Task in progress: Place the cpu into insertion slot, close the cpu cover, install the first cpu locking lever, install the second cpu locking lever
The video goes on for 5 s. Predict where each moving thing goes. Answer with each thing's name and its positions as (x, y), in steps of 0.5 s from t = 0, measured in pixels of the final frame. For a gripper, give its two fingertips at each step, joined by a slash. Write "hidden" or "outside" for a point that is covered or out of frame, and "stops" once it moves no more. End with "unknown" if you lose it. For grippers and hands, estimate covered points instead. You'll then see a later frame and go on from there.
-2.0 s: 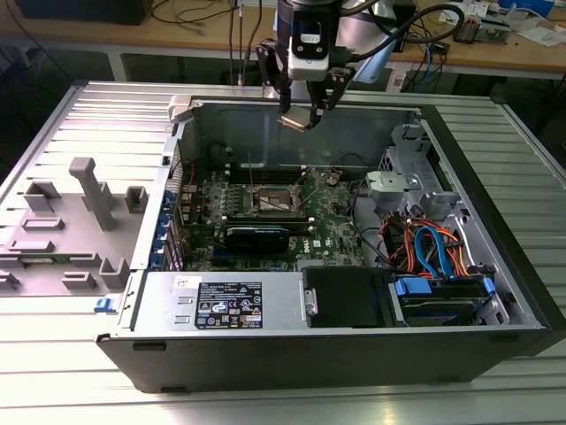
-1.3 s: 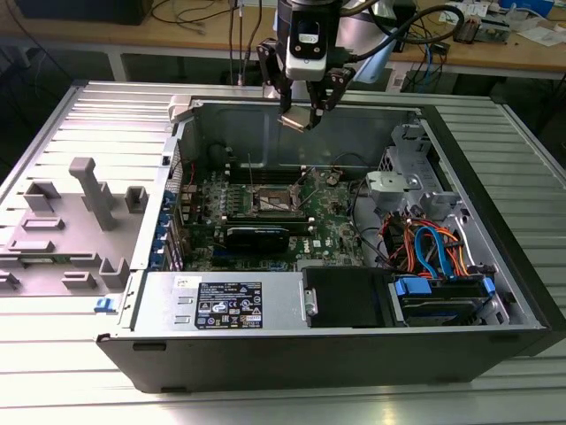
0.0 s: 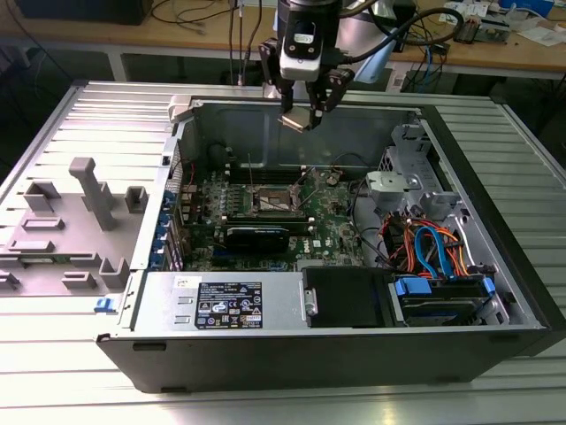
gripper: (311, 125)/(288, 113) (311, 126)/(289, 113) (311, 127)/(289, 114) (311, 129)/(291, 114) (310, 130)/(291, 115) (310, 130)/(291, 115) (310, 130)/(291, 115) (310, 130)/(291, 115) (309, 132)/(292, 116) (303, 134)/(288, 118) (301, 136)/(287, 119)

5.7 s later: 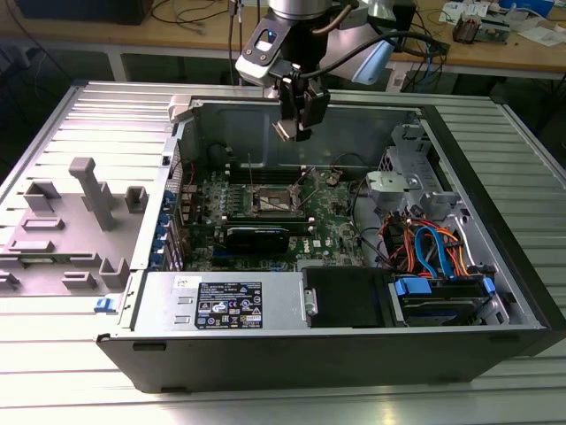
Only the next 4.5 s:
silver cpu chip: (294, 127) (293, 128) (293, 129) (293, 130) (293, 135) (292, 142) (290, 150) (287, 153) (285, 156) (284, 158)
gripper: (300, 138)/(288, 121) (300, 138)/(288, 121) (300, 139)/(288, 122) (299, 142)/(289, 124) (298, 147)/(290, 129) (295, 154)/(287, 136) (293, 160)/(288, 142) (289, 165)/(284, 147) (287, 167)/(283, 149) (286, 169)/(283, 151)

